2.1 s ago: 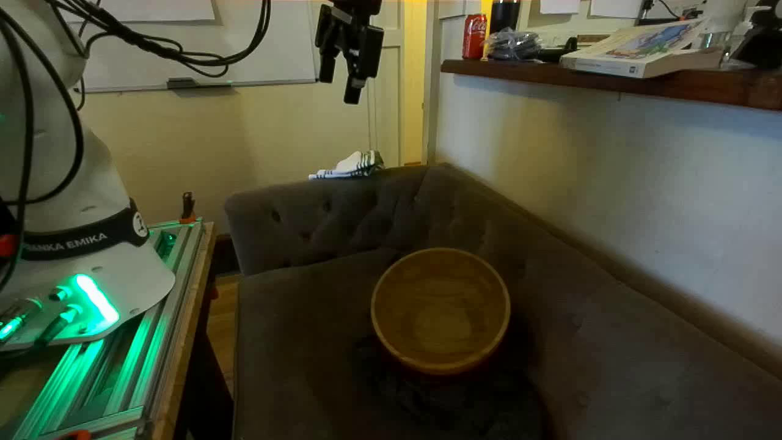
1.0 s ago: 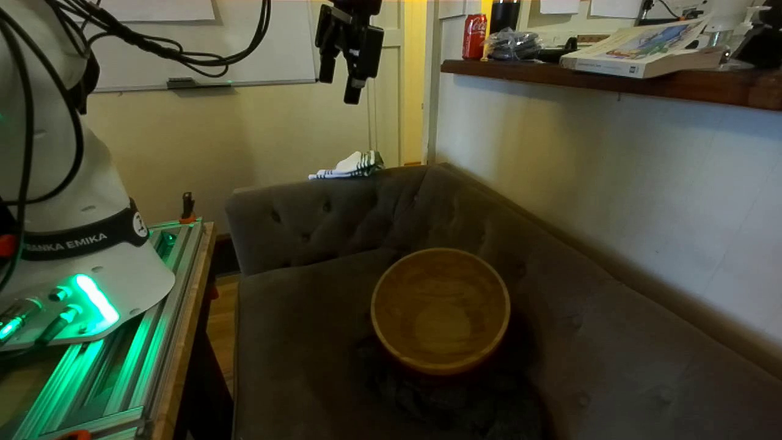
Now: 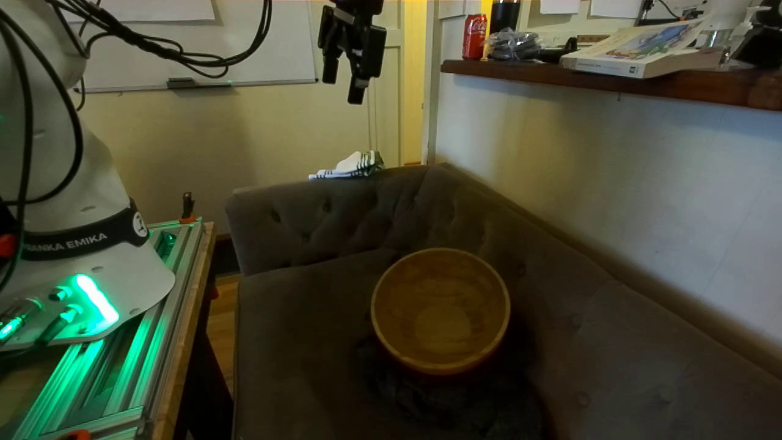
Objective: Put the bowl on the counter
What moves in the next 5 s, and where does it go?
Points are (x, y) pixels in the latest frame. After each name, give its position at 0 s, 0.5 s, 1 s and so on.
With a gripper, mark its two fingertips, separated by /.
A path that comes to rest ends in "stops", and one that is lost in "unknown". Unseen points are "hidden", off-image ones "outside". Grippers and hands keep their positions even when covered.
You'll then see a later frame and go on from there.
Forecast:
gripper: (356, 104)/(332, 86) (372, 146)/(357, 126) (386, 183)/(376, 165) (402, 180)/(397, 159) (420, 223)/(413, 202) (426, 244)/(417, 224) (414, 253)/(401, 235) (426, 268)/(412, 250) (434, 274)/(419, 256) (434, 274)/(420, 257) (430, 271)/(424, 263)

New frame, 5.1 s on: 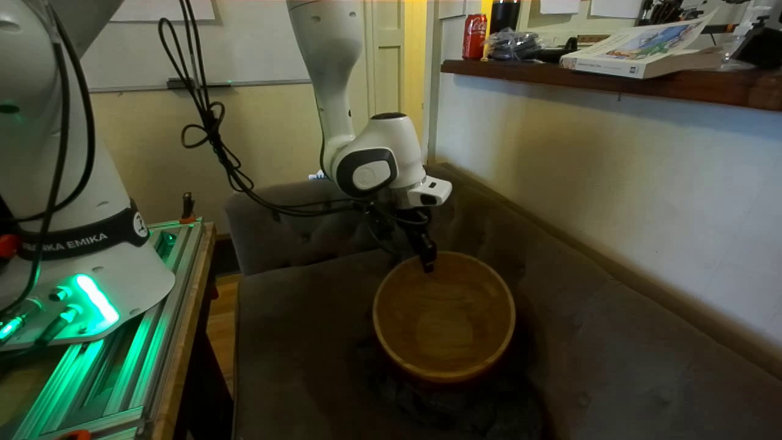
wooden bowl: (444, 318) (460, 308) (469, 294) (449, 253) (458, 210) (474, 173) (516, 117) (550, 44) (538, 11) (518, 0) hidden
gripper: (430, 270)/(424, 264) (425, 272)/(423, 270) (426, 257)/(423, 256) (392, 233)/(388, 233) (396, 196)/(391, 198) (400, 178)/(395, 179) (442, 128)/(436, 132) (471, 74)/(465, 79) (467, 8)/(460, 14) outside/(460, 2) outside

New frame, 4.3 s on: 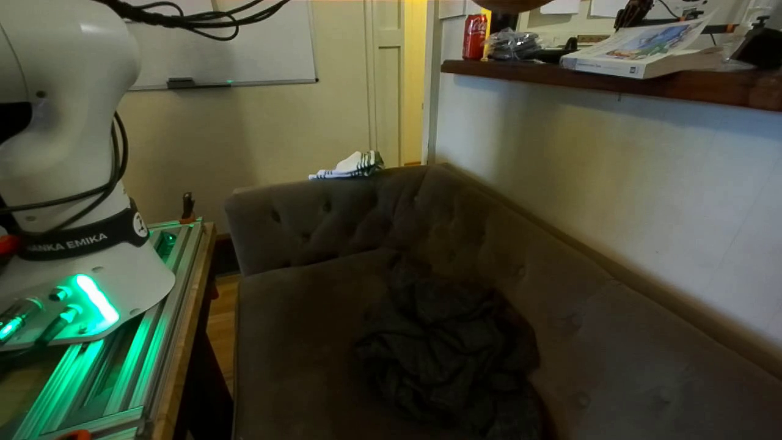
gripper: outside (464, 8)/(458, 14) outside outside outside outside outside (485, 1)/(479, 4) outside (476, 11)/(471, 14) (487, 17)/(483, 20)

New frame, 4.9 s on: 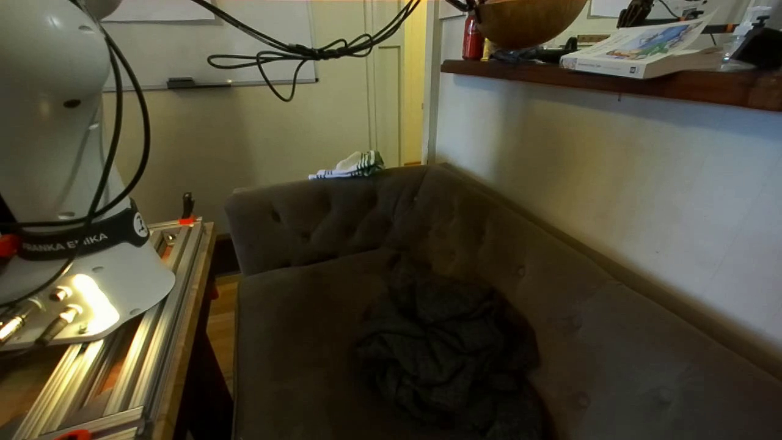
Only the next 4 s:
wooden bowl: (529, 4) (534, 7) (538, 10) (543, 12) (549, 13) (555, 13) stops
gripper: (486, 17)/(481, 20) (493, 18)/(488, 22) (495, 23)/(489, 26) (496, 23)/(490, 26) (512, 6)/(497, 15) outside/(492, 2) outside outside outside

